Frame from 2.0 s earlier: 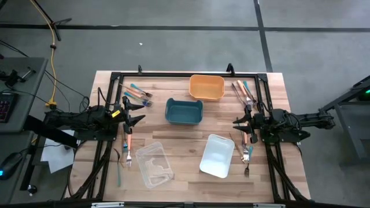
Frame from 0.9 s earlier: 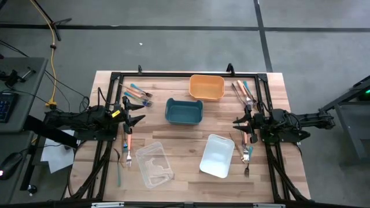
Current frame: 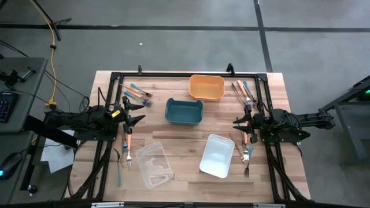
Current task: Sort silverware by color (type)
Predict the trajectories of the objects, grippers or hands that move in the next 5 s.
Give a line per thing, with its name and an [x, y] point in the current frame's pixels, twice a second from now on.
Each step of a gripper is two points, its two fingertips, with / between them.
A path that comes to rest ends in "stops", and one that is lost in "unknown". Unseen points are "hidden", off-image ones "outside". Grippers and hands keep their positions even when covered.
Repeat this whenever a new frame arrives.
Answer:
robot's right gripper: [233, 127]/[232, 123] [233, 127]/[232, 123] [233, 127]/[232, 123] [233, 127]/[232, 123] [233, 127]/[232, 123] [243, 101]/[243, 98] [241, 93]/[244, 91] [246, 100]/[253, 98] [242, 102]/[248, 101] [243, 105]/[248, 103] [245, 106]/[246, 106]

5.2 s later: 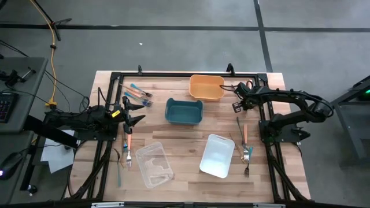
fork with light blue handle: hidden hidden hidden [234, 87] [227, 92] [218, 102] [209, 104] [196, 103] [192, 107] [187, 112] [183, 112]
robot's left gripper: [144, 107]/[146, 116] [144, 107]/[146, 116] [144, 107]/[146, 116] [144, 107]/[146, 116] [144, 107]/[146, 116] [142, 105]/[143, 113] [139, 98]/[140, 105] [161, 100]/[163, 109] [175, 102]/[177, 111] [184, 106]/[185, 116] [185, 107]/[186, 111]
robot's right gripper: [245, 107]/[245, 107] [243, 108]/[244, 108] [244, 104]/[244, 104] [244, 96]/[244, 96] [225, 100]/[225, 100] [218, 109]/[218, 109] [210, 109]/[210, 108] [195, 109]/[195, 109] [188, 113]/[188, 113] stops

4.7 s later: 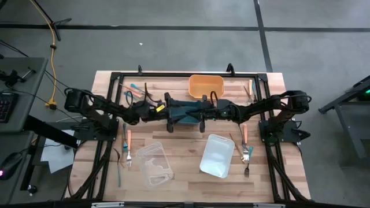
fork with light blue handle: [185, 113] [182, 110] [182, 105] [183, 101] [184, 106] [185, 111] [186, 114] stops
robot's left gripper: [187, 105]/[189, 115] [185, 110]/[185, 110] [181, 103]/[181, 103] [184, 101]/[184, 101] [185, 108]/[185, 108] [185, 107]/[184, 110] [174, 101]/[174, 109] [165, 101]/[166, 108] [162, 99]/[164, 106] [144, 101]/[148, 106] [147, 103]/[149, 109]
robot's right gripper: [186, 113]/[186, 113] [186, 114]/[186, 114] [191, 111]/[193, 105] [204, 105]/[207, 99] [208, 106]/[211, 99] stops

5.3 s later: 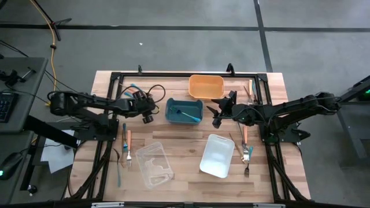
metallic blue fork: [138, 99] [138, 99] [141, 99] [145, 97] [153, 96] [164, 99] [172, 104] [174, 108] [177, 111] [180, 112] [180, 112]
robot's left gripper: [148, 102]/[150, 108] [147, 104]/[148, 106] [147, 105]/[147, 105] [148, 102]/[148, 102] [154, 93]/[154, 93] [163, 101]/[163, 101] [170, 105]/[170, 105] [178, 110]/[178, 110] [183, 108]/[183, 108] [183, 105]/[184, 108] [175, 101]/[177, 108]

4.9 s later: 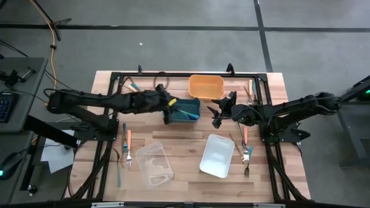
metallic teal fork: [241, 132] [241, 132] [241, 132] [241, 132] [241, 132] [241, 132] [241, 132] [241, 132] [239, 130] [223, 121] [204, 108]
fork with orange handle: [246, 142] [246, 142] [246, 142] [246, 142] [246, 142] [246, 142] [246, 142] [246, 140] [249, 134] [251, 132] [252, 132]
robot's left gripper: [178, 100]/[180, 106] [163, 102]/[165, 109] stops
robot's right gripper: [208, 107]/[211, 101] [207, 106]/[210, 100] [206, 106]/[210, 100] [206, 107]/[210, 101] [231, 118]/[236, 114] [235, 127]/[240, 125] [237, 129]/[242, 127] [238, 129]/[239, 128] [238, 124]/[238, 124] [224, 114]/[224, 114] [198, 104]/[198, 104]

